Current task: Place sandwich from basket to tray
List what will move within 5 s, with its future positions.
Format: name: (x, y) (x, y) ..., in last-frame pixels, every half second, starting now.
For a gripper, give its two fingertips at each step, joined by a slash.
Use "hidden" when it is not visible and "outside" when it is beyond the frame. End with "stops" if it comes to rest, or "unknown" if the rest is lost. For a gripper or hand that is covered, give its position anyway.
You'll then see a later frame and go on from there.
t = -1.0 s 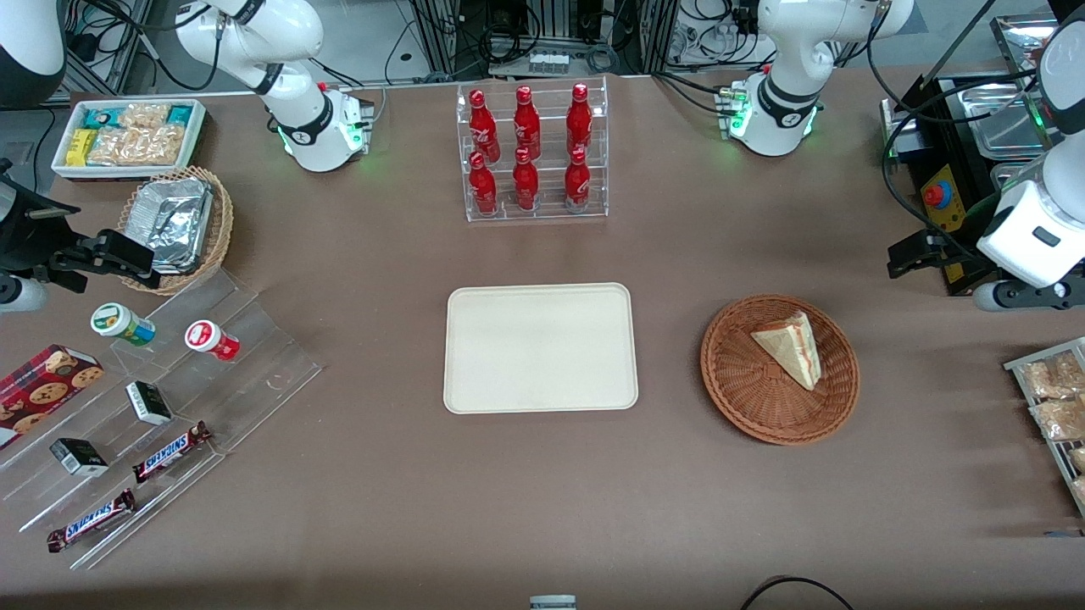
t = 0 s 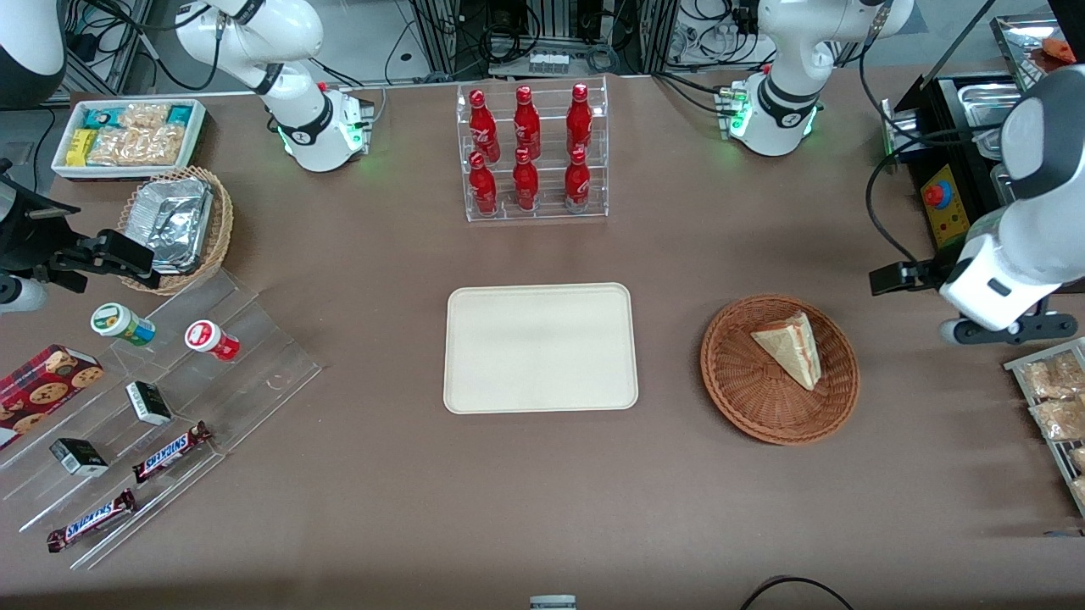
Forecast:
triangular sandwich: (790, 347) (790, 347) (790, 347) (790, 347) (790, 347) (790, 347) (790, 347) (798, 346) (783, 347) (723, 346) (663, 345)
gripper: (876, 289)/(939, 283) (851, 323)/(905, 307) (822, 343)/(861, 314) (800, 333)/(836, 303) (789, 333)/(824, 304) (779, 348)/(811, 320) (784, 339)/(796, 329) (795, 335)/(803, 329) (787, 330)/(796, 326) (722, 321)/(732, 319) (657, 321)/(667, 321)

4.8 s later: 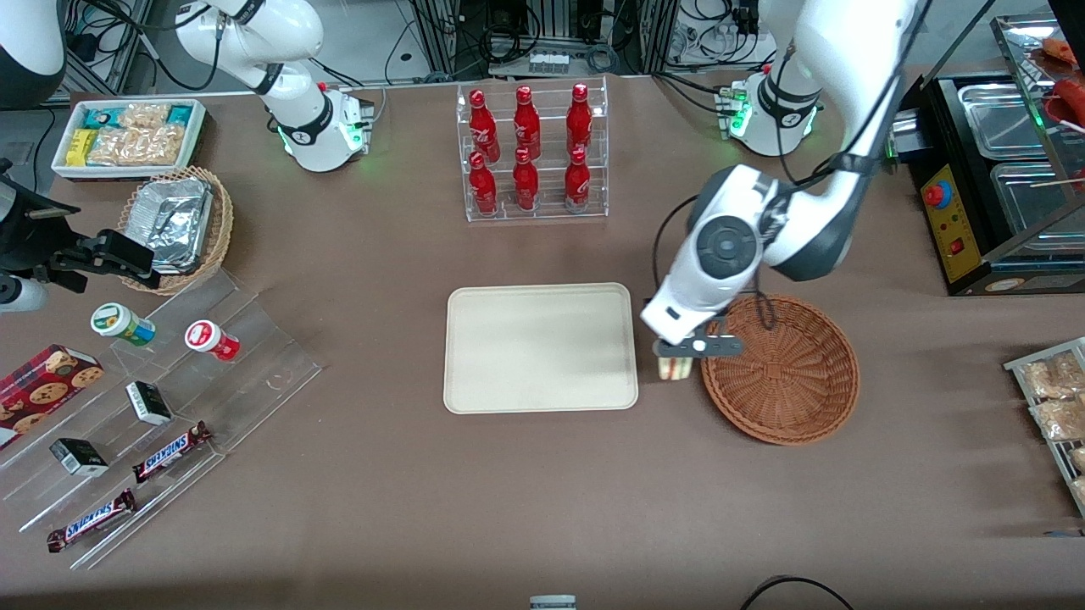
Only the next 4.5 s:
triangular sandwich: (675, 346) (639, 345) (603, 344) (579, 344) stops
gripper: (674, 320)/(684, 319) (628, 328)/(637, 328) (590, 328)/(599, 328) (582, 326)/(590, 326) (579, 326)/(589, 326) (563, 328)/(602, 329) (556, 335)/(601, 334) (559, 336)/(606, 330) (603, 349)/(654, 334) (673, 353)/(727, 333)

